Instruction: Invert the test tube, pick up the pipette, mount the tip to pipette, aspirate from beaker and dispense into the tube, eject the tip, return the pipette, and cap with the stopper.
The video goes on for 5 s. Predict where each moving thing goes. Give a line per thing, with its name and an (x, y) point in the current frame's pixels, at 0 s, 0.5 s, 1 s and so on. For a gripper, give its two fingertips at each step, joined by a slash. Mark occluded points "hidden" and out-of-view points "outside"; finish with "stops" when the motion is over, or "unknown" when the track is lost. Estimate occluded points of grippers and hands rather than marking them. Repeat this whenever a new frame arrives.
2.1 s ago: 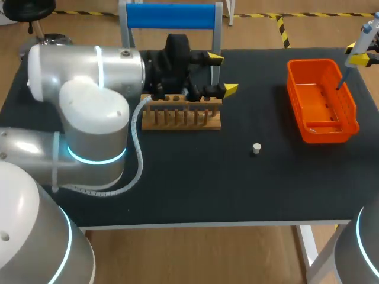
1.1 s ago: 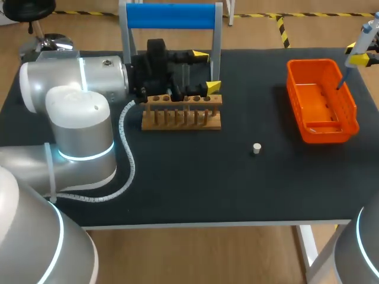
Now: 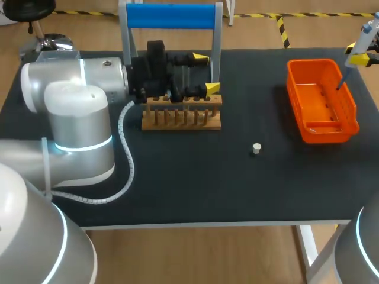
grey and blue pipette: (361, 47) (361, 47) (348, 51) (314, 65) (277, 73) (249, 77) (227, 78) (212, 77) stops
robot's left gripper: (209, 61)/(220, 83) (209, 60)/(220, 82) (209, 60)/(219, 82) (209, 60)/(219, 82) (209, 60)/(219, 82) (209, 60)/(219, 82) (209, 60)/(219, 82) (209, 60)/(219, 82) (212, 66)/(216, 75) stops
robot's right gripper: (348, 58)/(345, 52) (348, 58)/(345, 52) (335, 66)/(331, 59) (298, 81)/(295, 74) (261, 88)/(258, 81) (229, 94)/(227, 87) (210, 94)/(207, 87) (199, 91)/(197, 84) (197, 90)/(195, 83) (198, 93)/(195, 81) (228, 97)/(221, 72)

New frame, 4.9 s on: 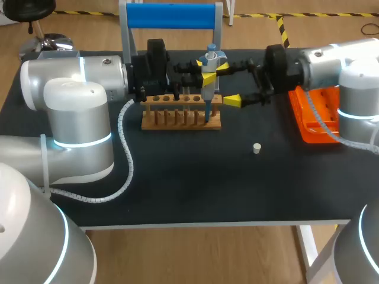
grey and blue pipette: (209, 77) (209, 77) (209, 77) (209, 77) (209, 77) (209, 77) (209, 77) (207, 77) (186, 73) (148, 64) (132, 56)
robot's left gripper: (213, 68)/(216, 74) (213, 68)/(216, 74) (213, 68)/(216, 74) (213, 68)/(216, 74) (213, 68)/(216, 74) (213, 68)/(216, 74) (213, 68)/(216, 74) (213, 68)/(216, 74) (192, 65)/(196, 70) (142, 56)/(148, 61) (135, 50)/(141, 54)
robot's right gripper: (219, 100)/(211, 75) (260, 76)/(259, 53) (255, 38)/(260, 16) (226, 33)/(232, 13) (208, 30)/(215, 10) (198, 31)/(205, 12) stops

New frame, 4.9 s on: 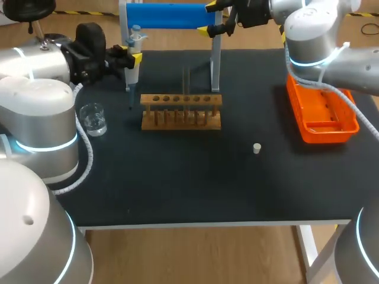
grey and blue pipette: (133, 59) (129, 50) (126, 41) (132, 33) (137, 25) (141, 21) (142, 20) (142, 20) (143, 22) stops
robot's left gripper: (134, 51)/(140, 55) (134, 50)/(139, 54) (127, 31)/(133, 35) (133, 23)/(139, 25) (135, 16)/(143, 18) (137, 12)/(144, 14) (137, 15)/(144, 16) (138, 14)/(145, 15) (138, 14)/(145, 15) (139, 14)/(146, 15) (137, 15)/(151, 17)

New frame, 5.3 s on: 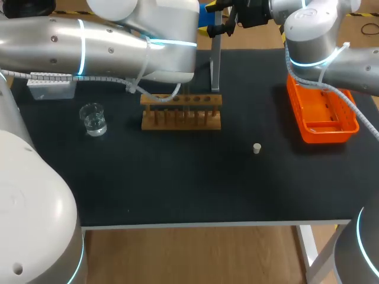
robot's left gripper: (133, 15)/(160, 19) (136, 12)/(164, 20) (144, 23)/(167, 39) (157, 34)/(169, 54) (166, 46)/(172, 66) (178, 57)/(182, 77) (185, 66)/(191, 86) (191, 72)/(196, 93) (196, 75)/(201, 95) stops

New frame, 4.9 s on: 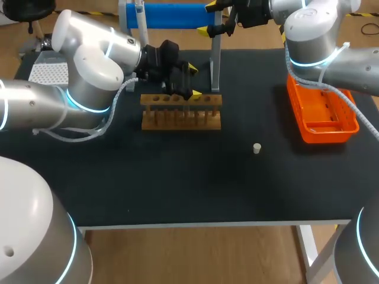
robot's right gripper: (197, 30)/(204, 11) (197, 30)/(204, 11) (204, 39)/(210, 19) (236, 79)/(244, 59) (260, 115)/(269, 94) (265, 129)/(275, 108) (263, 141)/(272, 120) (258, 152)/(264, 130) (253, 153)/(260, 134) stops

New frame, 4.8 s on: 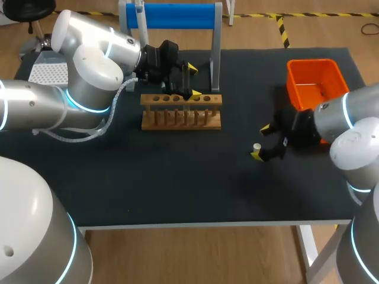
robot's right gripper: (251, 155)/(260, 135) (251, 155)/(260, 135) (252, 158)/(261, 138) (252, 158)/(261, 138) (252, 155)/(259, 140) (250, 154)/(256, 142) (250, 153)/(255, 143) stops

